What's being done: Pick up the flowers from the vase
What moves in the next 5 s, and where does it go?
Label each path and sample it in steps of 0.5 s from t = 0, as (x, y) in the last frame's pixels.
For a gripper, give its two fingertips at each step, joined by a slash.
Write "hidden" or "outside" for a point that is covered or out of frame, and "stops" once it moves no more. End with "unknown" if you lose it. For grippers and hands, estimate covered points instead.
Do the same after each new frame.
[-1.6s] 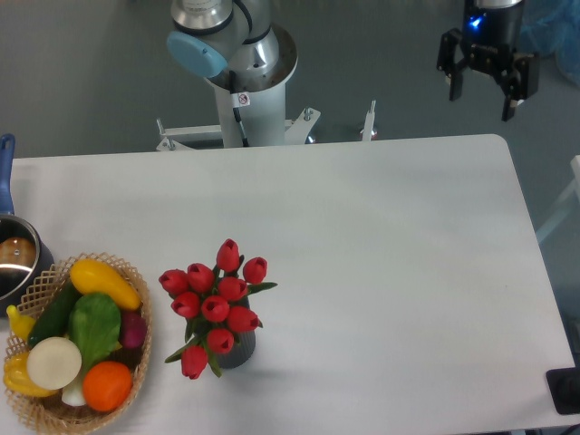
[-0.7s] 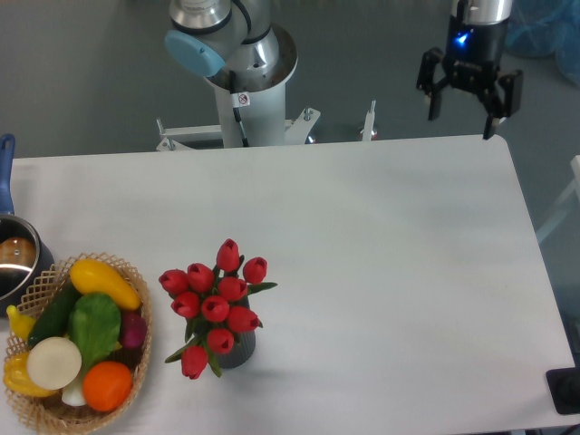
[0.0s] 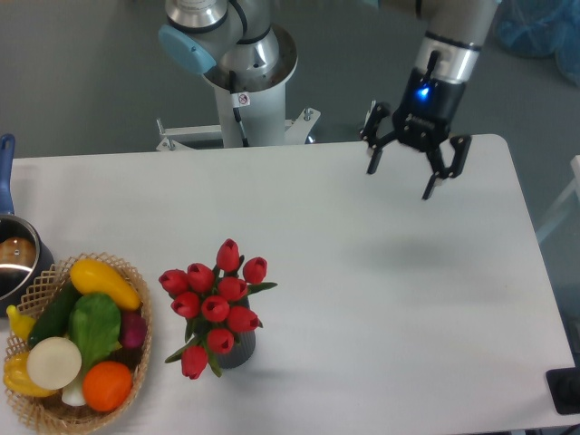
gripper: (423, 197)/(372, 174) (383, 225)/(334, 196) (340, 248)/(296, 213) (307, 263)/(267, 223) (300, 276)/(259, 235) (286, 304)/(249, 262) (272, 315)/(236, 271) (250, 320)/(218, 274) (243, 321)/(211, 274) (235, 321)/(203, 273) (225, 320)/(195, 273)

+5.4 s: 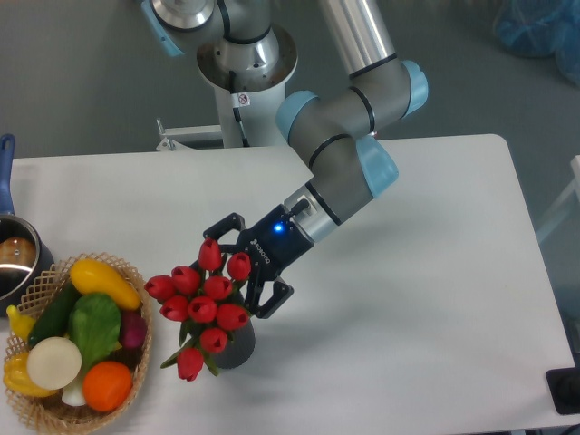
red tulip bouquet: (202, 308) (210, 306) (208, 307) (208, 308) (208, 308) (207, 300) (207, 280) (207, 259) (216, 240) (233, 208) (266, 180)
gripper: (223, 321)/(193, 272) (235, 320)/(203, 272) (230, 318)/(204, 278) (226, 311)/(213, 292) (225, 308)/(214, 291) (223, 304)/(212, 288) (234, 288)/(220, 271) (219, 266)/(205, 248) (227, 254)/(212, 236) (243, 234)/(227, 216) (260, 201)/(241, 183)

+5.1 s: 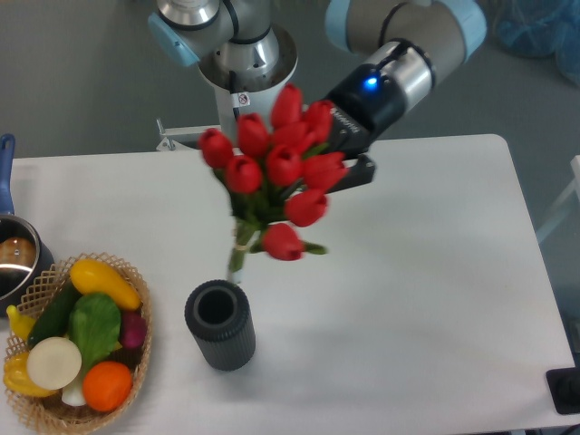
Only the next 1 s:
red tulip bouquet: (274, 174) (350, 167) (427, 159)
gripper: (273, 199)/(253, 182) (390, 180)/(367, 166) (433, 175)/(408, 163)

